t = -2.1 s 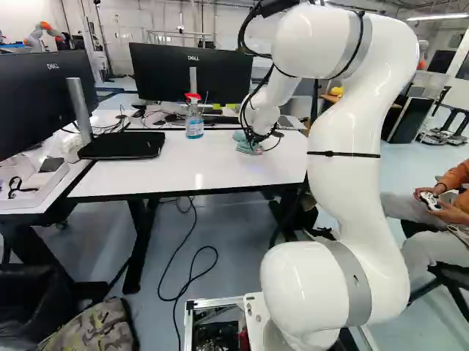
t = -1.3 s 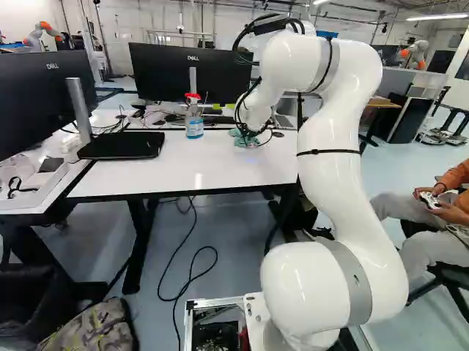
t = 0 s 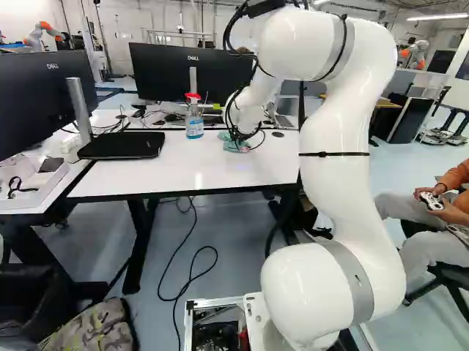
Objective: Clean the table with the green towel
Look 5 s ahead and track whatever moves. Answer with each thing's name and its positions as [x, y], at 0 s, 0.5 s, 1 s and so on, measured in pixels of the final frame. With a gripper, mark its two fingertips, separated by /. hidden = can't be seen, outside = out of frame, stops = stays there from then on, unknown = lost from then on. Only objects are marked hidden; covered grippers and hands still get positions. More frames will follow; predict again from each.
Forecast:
green towel: [234, 141] [240, 143] [242, 139] [239, 137] [236, 138] [238, 142] [244, 144] [245, 144] [240, 147] [236, 149] [236, 149]
robot's right gripper: [234, 142]/[238, 142] [242, 143]/[245, 143] [244, 139]/[248, 140] [239, 137]/[243, 137] [236, 139]/[239, 139] [239, 143]/[242, 143] [247, 145]/[251, 146] [245, 141]/[249, 142] [238, 142]/[242, 142] [237, 146]/[241, 147] [237, 148]/[241, 148]

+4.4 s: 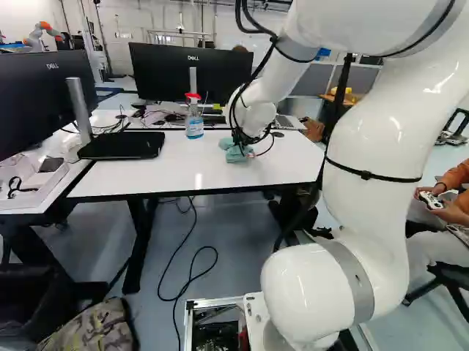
green towel: [236, 149] [236, 149] [236, 149] [235, 151] [233, 156] [232, 161] [232, 166] stops
robot's right gripper: [237, 145]/[241, 146] [237, 148]/[241, 148] [237, 148]/[241, 148] [235, 145]/[239, 146] [232, 150]/[236, 151] [231, 153]/[238, 154] [221, 151]/[250, 154] [221, 151]/[251, 154] [228, 151]/[257, 154] [235, 151]/[264, 154] [235, 151]/[265, 155]

